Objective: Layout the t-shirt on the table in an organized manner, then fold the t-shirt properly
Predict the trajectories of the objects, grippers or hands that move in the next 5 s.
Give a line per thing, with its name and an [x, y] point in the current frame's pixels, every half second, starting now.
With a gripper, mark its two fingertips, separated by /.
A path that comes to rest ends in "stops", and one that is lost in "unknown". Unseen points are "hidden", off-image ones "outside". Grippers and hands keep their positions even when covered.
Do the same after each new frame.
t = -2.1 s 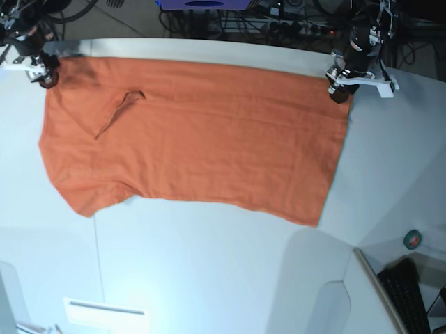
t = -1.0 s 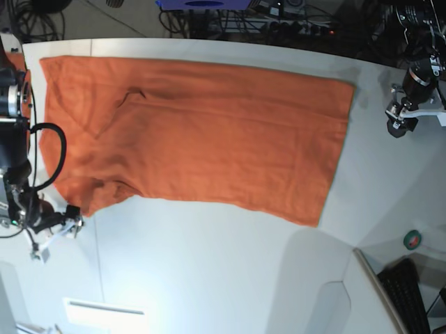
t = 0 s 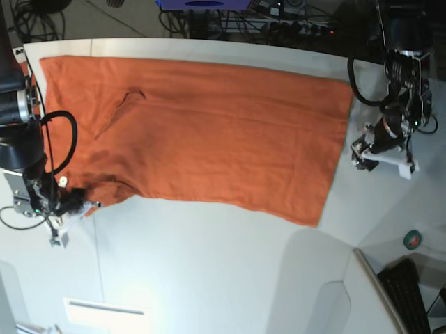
orange t-shirt: [194, 136] [194, 136] [194, 136] [194, 136] [194, 136] [192, 136] [192, 135] [193, 130] [196, 123] [198, 114] [196, 111]
robot's left gripper: [375, 151]/[357, 165] [350, 209]/[322, 220] [339, 203]/[310, 209] [329, 204]/[308, 208] [318, 202]/[317, 202] [312, 199]/[311, 199] [313, 191]/[312, 191] [318, 186]/[317, 186] [323, 170]/[322, 170] [325, 162]/[324, 162] [326, 152]/[325, 152]
robot's right gripper: [83, 212]/[76, 211] [78, 211]/[78, 210] [79, 214]/[79, 214] [79, 214]/[78, 214] [82, 212]/[82, 212] [71, 219]/[70, 219] [66, 201]/[66, 201] [65, 179]/[64, 179] [64, 147]/[63, 147] [66, 130]/[66, 130] [58, 129]/[57, 129]

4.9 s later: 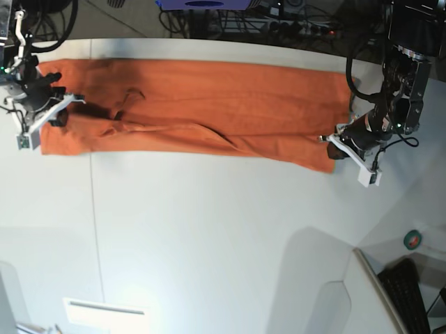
orange t-shirt: [197, 111] [194, 109] [193, 107] [192, 105] [191, 104] [188, 101] stops
robot's left gripper: [331, 156]/[330, 156] [324, 148]/[323, 148] [322, 141]/[321, 141] [330, 126]/[328, 126] [330, 128]/[329, 127] [330, 126]/[329, 126] [332, 127]/[327, 126] [360, 133]/[335, 132] [382, 137]/[359, 141] [411, 139]/[391, 144] [317, 111]/[317, 111]
robot's right gripper: [61, 128]/[61, 128] [61, 119]/[60, 119] [61, 118]/[60, 118] [61, 119]/[60, 119] [52, 123]/[52, 123] [49, 117]/[48, 117] [50, 110]/[50, 109] [56, 104]/[55, 104] [60, 90]/[59, 90] [64, 94]/[50, 90] [45, 104]/[40, 101]

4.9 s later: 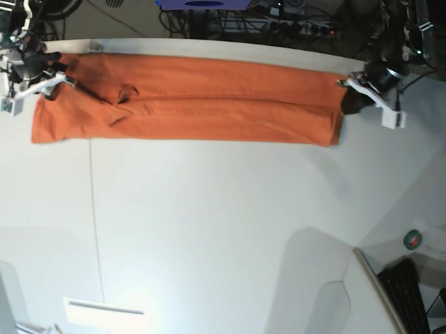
orange t-shirt: [187, 99] [185, 102] [184, 104] [184, 105] [184, 105] [184, 105] [185, 105] [183, 111] [181, 132] [180, 136] [180, 136]
robot's left gripper: [346, 112]/[346, 112] [315, 117]/[315, 117] [325, 125]/[325, 125] [319, 132]/[319, 132] [338, 110]/[338, 110] [334, 147]/[334, 147] [345, 129]/[345, 129] [333, 127]/[333, 127] [337, 143]/[337, 143] [357, 150]/[336, 154] [336, 156]/[309, 167]
robot's right gripper: [49, 101]/[37, 95] [51, 106]/[51, 106] [47, 104]/[47, 104] [56, 113]/[56, 113] [56, 113]/[55, 113] [64, 121]/[64, 121] [67, 113]/[67, 113] [67, 114]/[66, 114] [64, 141]/[64, 141] [55, 150]/[55, 150] [56, 143]/[56, 143]

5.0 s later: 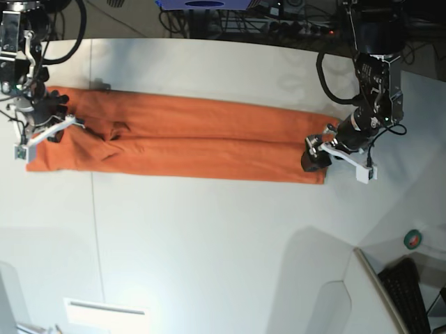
orange t-shirt: [180, 136] [181, 136] [209, 131] [196, 132] [183, 132] [172, 132] [169, 132] stops
robot's left gripper: [336, 156]/[309, 167] [321, 155]/[318, 156] [351, 153]/[348, 153] [325, 152]/[322, 152] [253, 154]/[249, 154] [223, 156]/[220, 156] [216, 156]/[212, 156] [205, 151]/[201, 151] [204, 151]/[200, 151] [205, 152]/[176, 144] [242, 170]/[242, 170]
robot's right gripper: [56, 143]/[56, 143] [56, 143]/[56, 143] [56, 140]/[56, 140] [55, 141]/[55, 141] [56, 141]/[56, 141] [56, 141]/[56, 141] [56, 141]/[56, 141] [56, 141]/[56, 141] [56, 141]/[56, 141] [56, 142]/[56, 142] [55, 154]/[55, 153]

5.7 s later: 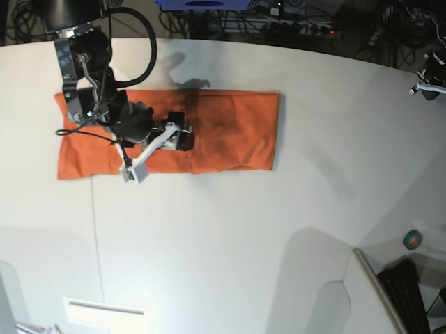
robot's left gripper: [427, 98]/[427, 98] [409, 105]/[409, 105] [410, 104]/[410, 104] [409, 103]/[409, 103] [405, 98]/[405, 98] stops
robot's right gripper: [186, 151]/[164, 148] [203, 140]/[181, 139] [201, 142]/[184, 140] [197, 135]/[195, 134] [182, 138]/[180, 138] [171, 135]/[169, 134] [176, 131]/[165, 128] [217, 150]/[217, 150] [223, 141]/[222, 141] [219, 160]/[219, 160] [178, 166]/[178, 166]

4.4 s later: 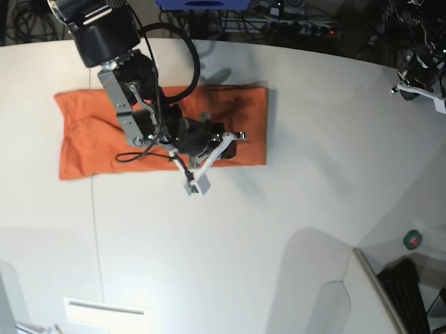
robot's left gripper: [405, 98]/[405, 98] [406, 98]/[406, 98] [406, 98]/[406, 98] [406, 99]/[406, 99] [405, 99]/[405, 99] [406, 98]/[406, 98] [403, 99]/[403, 99] [398, 118]/[398, 118] [320, 133]/[320, 133] [301, 129]/[301, 129] [306, 121]/[306, 121]
robot's right gripper: [229, 157]/[229, 157] [198, 172]/[198, 172] [178, 170]/[178, 170] [250, 118]/[250, 119] [254, 131]/[253, 131] [254, 157]/[253, 157] [232, 164]/[232, 164] [74, 196]/[54, 180] [57, 155]/[38, 142] [81, 152]/[61, 141] [98, 141]/[82, 136]

